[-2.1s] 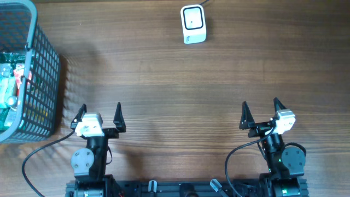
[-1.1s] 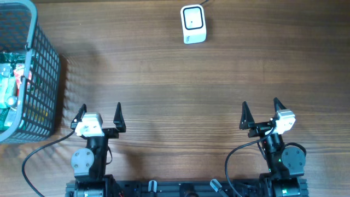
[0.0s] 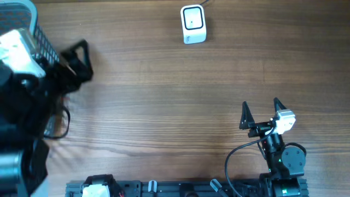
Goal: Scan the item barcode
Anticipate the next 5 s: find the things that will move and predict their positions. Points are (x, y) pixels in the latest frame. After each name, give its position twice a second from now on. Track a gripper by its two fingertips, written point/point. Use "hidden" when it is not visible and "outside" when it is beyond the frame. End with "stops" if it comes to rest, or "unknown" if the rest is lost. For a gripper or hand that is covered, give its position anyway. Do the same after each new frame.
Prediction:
yellow bottle with silver cap: hidden (17, 102) (17, 102) (17, 102) hidden hidden (9, 99) hidden (96, 47) (178, 76) (209, 89)
left gripper: (46, 49)/(84, 41) outside (2, 75)/(8, 84) (10, 83)/(15, 101) (15, 92)/(17, 108) (15, 93)/(17, 108) (7, 88)/(8, 103) outside (90, 37)/(101, 61) (173, 71)/(187, 77) (204, 85)/(219, 87)

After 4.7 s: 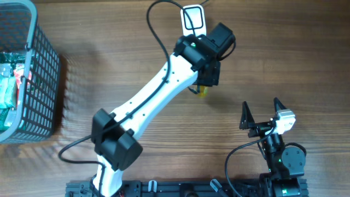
yellow bottle with silver cap: (204, 86) (212, 91) (210, 93) stops
left gripper: (199, 82)/(214, 83) (207, 88)/(223, 90) (205, 88)/(228, 93) (141, 40)/(164, 47) outside (0, 59)/(4, 69) (20, 66)/(23, 86) (23, 68)/(25, 85) outside outside outside

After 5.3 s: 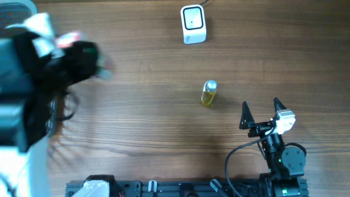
pink tissue pack: (70, 48) hidden hidden hidden (185, 73) stops
small jar with green lid: (96, 63) (185, 78) (185, 84) stops
left gripper: (87, 47)/(92, 73) (177, 72)/(195, 74) (177, 81)/(197, 83) (175, 82)/(205, 85) (129, 38)/(154, 41) outside (0, 65)/(2, 73) (11, 77)/(22, 83) (10, 77)/(22, 82) (7, 76)/(20, 79) (7, 83)/(22, 84)

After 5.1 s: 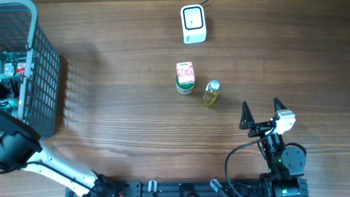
red stick sachet: (24, 84) (25, 83) (25, 85) (24, 87) (24, 87) hidden (38, 47) (109, 73) (166, 95) stops
small mint-green wipes packet: (10, 92) (10, 91) (11, 91) (11, 90) (11, 90) hidden (28, 51) (96, 74) (151, 91) (149, 86) (149, 86)
large green and white pouch: (16, 91) (16, 91) (17, 90) (20, 89) (25, 89) (28, 90) stops
left gripper: (7, 84)/(23, 85) (7, 85)/(24, 84) (7, 86)/(23, 85) (8, 86)/(21, 86) (8, 87)/(21, 86) outside (27, 41)/(39, 49) (95, 67)/(114, 71) (148, 86)/(171, 87) (114, 63)/(135, 67) (11, 14)/(28, 26)

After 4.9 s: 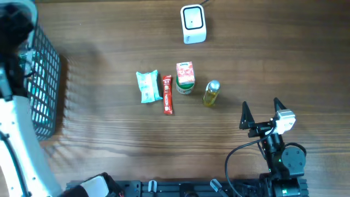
large green and white pouch: (28, 90) (28, 90) (28, 90) (28, 90) (28, 90) (28, 90) (27, 89) hidden (71, 57) (108, 70) (124, 90)
left gripper: (11, 14)/(28, 26) outside (14, 86)/(25, 92) (15, 86)/(26, 91) (15, 84)/(25, 89) (15, 80)/(23, 86) (21, 84)/(26, 88) outside (68, 57)/(75, 68) (105, 62)/(111, 70) (120, 81)/(125, 88)

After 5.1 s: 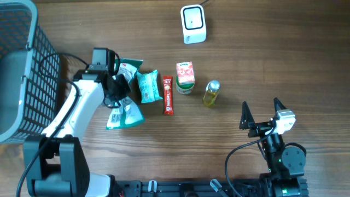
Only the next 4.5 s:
large green and white pouch: (125, 94) (122, 105) (122, 105) (125, 104) (129, 103) stops
left gripper: (121, 85)/(127, 92) (117, 89)/(134, 87) (106, 95)/(118, 91) (109, 96)/(116, 93) (123, 81)/(131, 80) (99, 51)/(111, 58) (86, 46)/(98, 62) stops
right gripper: (244, 101)/(276, 98) (244, 101)/(276, 98) (244, 101)/(276, 98) (244, 101)/(276, 98) (244, 101)/(276, 98) (244, 101)/(276, 98) (244, 101)/(276, 98) (245, 101)/(275, 97) (249, 98)/(279, 93) (246, 80)/(260, 66)

